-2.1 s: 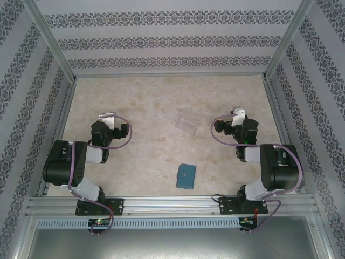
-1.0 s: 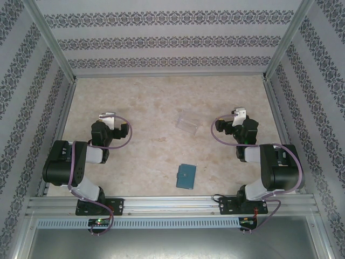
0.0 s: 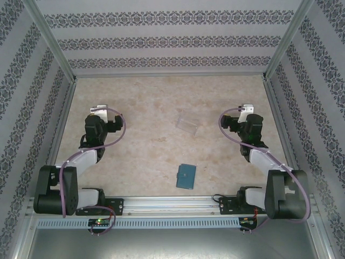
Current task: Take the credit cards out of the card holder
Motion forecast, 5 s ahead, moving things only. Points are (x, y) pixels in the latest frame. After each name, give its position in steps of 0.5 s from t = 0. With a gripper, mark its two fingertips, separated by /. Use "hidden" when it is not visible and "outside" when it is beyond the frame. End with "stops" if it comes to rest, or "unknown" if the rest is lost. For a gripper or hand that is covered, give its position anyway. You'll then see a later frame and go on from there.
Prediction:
clear acrylic card stand: (188, 122) (188, 122) (188, 122) (188, 122) (188, 122) (188, 122) (188, 122) (187, 122) (183, 122) (176, 123) (173, 124)
robot's left gripper: (99, 113)/(118, 113) (95, 113)/(115, 109) (94, 117)/(114, 112) (100, 124)/(119, 121) stops
robot's right gripper: (227, 113)/(245, 114) (221, 115)/(235, 119) (210, 123)/(218, 127) (205, 117)/(211, 119) (200, 115)/(204, 117) (199, 118)/(203, 119) (200, 118)/(202, 119) (199, 118)/(201, 119) (196, 118)/(196, 119) (185, 117)/(186, 117) (183, 118)/(184, 118)

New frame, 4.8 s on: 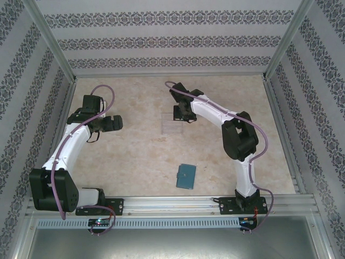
teal card holder: (186, 176) (186, 176) (186, 176) (186, 176) (186, 176) (186, 177) (185, 177) (184, 178) (178, 174) (175, 173) (175, 173)
robot's right gripper: (183, 117)/(184, 117) (184, 119)/(185, 119) (183, 118)/(185, 118) (183, 121)/(189, 121) (179, 147)/(194, 147) (180, 165)/(199, 167) (175, 172)/(193, 174) (176, 173)/(192, 175) (172, 170)/(186, 171) (168, 160)/(182, 161) (165, 166)/(183, 163)

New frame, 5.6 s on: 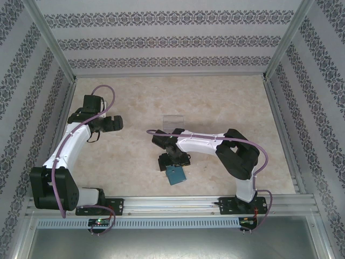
teal card holder: (175, 173) (174, 169) (174, 166) stops
robot's left gripper: (100, 126)/(119, 123) (100, 126)/(119, 123) (100, 126)/(119, 123) (100, 126)/(119, 123) (112, 131)/(129, 126) (147, 144)/(159, 142) (168, 154)/(176, 155) (170, 160)/(177, 161) (170, 163)/(175, 163) (172, 162)/(173, 162) (173, 161)/(173, 161)
robot's right gripper: (166, 168)/(181, 165) (167, 167)/(181, 165) (170, 160)/(181, 160) (167, 156)/(181, 157) (169, 149)/(184, 151) (182, 153)/(194, 155) (189, 152)/(201, 155) (192, 153)/(203, 156) (192, 154)/(203, 157) (187, 155)/(196, 158) (182, 161)/(191, 163)

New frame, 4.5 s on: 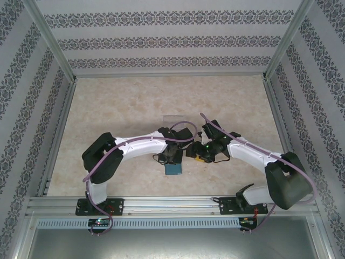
robot's left gripper: (172, 162)/(173, 162) (173, 161)/(173, 161) (173, 162)/(173, 162) (173, 162)/(174, 162) (176, 158)/(176, 158) (166, 159)/(166, 158) (158, 166)/(159, 166) (160, 169)/(160, 169) stops
robot's right gripper: (187, 154)/(196, 158) (182, 161)/(191, 163) (182, 163)/(190, 165) (182, 163)/(191, 165) (184, 163)/(192, 164) (186, 156)/(196, 157) (173, 155)/(191, 155) (164, 152)/(183, 150) (167, 154)/(185, 152) (168, 154)/(184, 152) (170, 153)/(185, 151)

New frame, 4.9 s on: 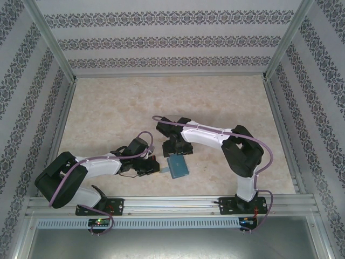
robot's right gripper: (170, 154)/(185, 152) (173, 152)/(188, 150) (170, 154)/(188, 152) (169, 156)/(187, 153) (171, 156)/(188, 153) (172, 155)/(189, 151) (175, 153)/(191, 149) (177, 155)/(193, 152) (172, 164)/(190, 159) (173, 166)/(191, 161) (175, 166)/(192, 161)

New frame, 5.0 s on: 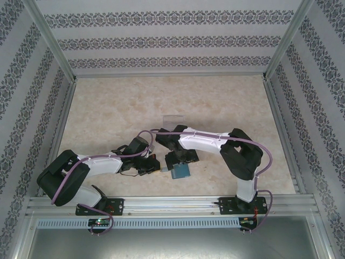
teal card holder: (180, 166) (181, 167) (181, 167) (177, 165) (172, 164) (168, 162) (169, 162) (171, 163) stops
robot's left gripper: (161, 169)/(161, 168) (161, 169)/(161, 169) (161, 169)/(161, 168) (156, 166)/(159, 165) (153, 155)/(161, 153) (156, 162)/(166, 160) (157, 163)/(166, 162) (157, 164)/(166, 163) (159, 164)/(167, 162) stops
robot's right gripper: (175, 166)/(192, 161) (179, 164)/(195, 159) (191, 160)/(198, 158) (190, 162)/(191, 162) (181, 159)/(182, 159) (179, 159)/(179, 159) (180, 160)/(181, 160) (185, 162)/(199, 162) (187, 162)/(203, 159) (188, 158)/(203, 156) (184, 154)/(191, 154)

